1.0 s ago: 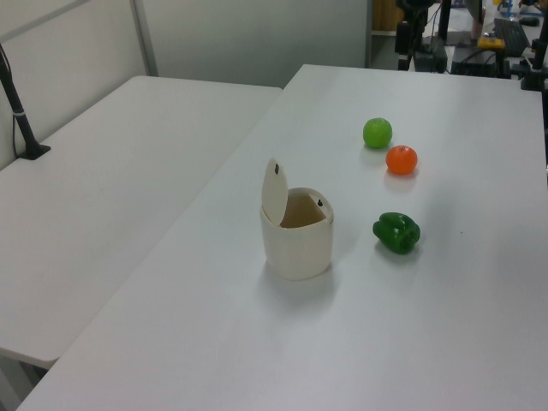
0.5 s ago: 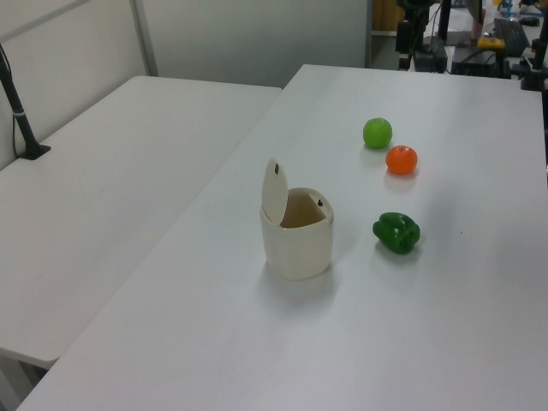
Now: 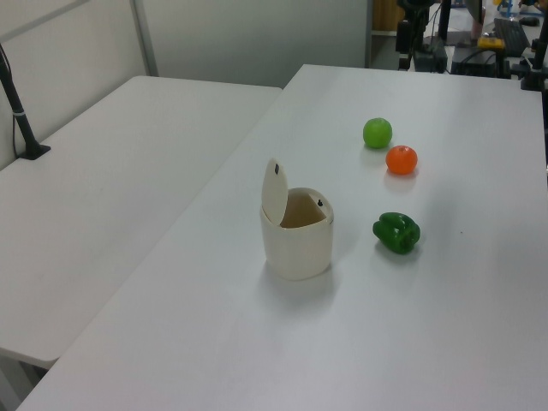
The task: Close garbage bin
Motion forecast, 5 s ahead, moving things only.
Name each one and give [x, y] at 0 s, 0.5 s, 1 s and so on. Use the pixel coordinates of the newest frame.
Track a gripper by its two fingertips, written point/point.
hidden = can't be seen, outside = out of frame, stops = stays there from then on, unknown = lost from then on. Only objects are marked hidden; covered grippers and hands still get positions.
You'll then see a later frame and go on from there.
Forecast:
cream garbage bin lid: [275, 192] [275, 192] [275, 192] [275, 192] [275, 192] [275, 192] [275, 192] [275, 192] [276, 193] [284, 195] [291, 199]
gripper: [417, 50]/[405, 68] [415, 57]/[407, 69] [411, 66]/[411, 66] [397, 73]/[397, 73] [339, 86]/[339, 87] [292, 112]/[292, 112] [262, 143]/[262, 143] [255, 161]/[255, 161] [269, 174]/[269, 174] [284, 180]/[284, 180] [293, 180]/[294, 180]

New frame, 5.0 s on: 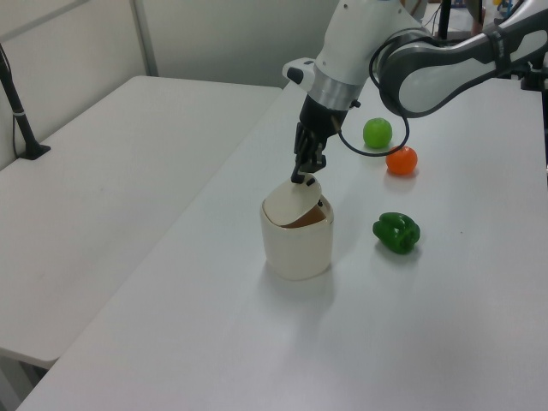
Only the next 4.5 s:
gripper: [296, 180]/[296, 181] [307, 189]/[307, 189] [314, 196]/[314, 196] [314, 199]/[314, 199] [314, 199]/[314, 199] [314, 192]/[314, 192] [350, 132]/[350, 133] [395, 87]/[395, 87] [415, 59]/[411, 66] [425, 45]/[414, 62]

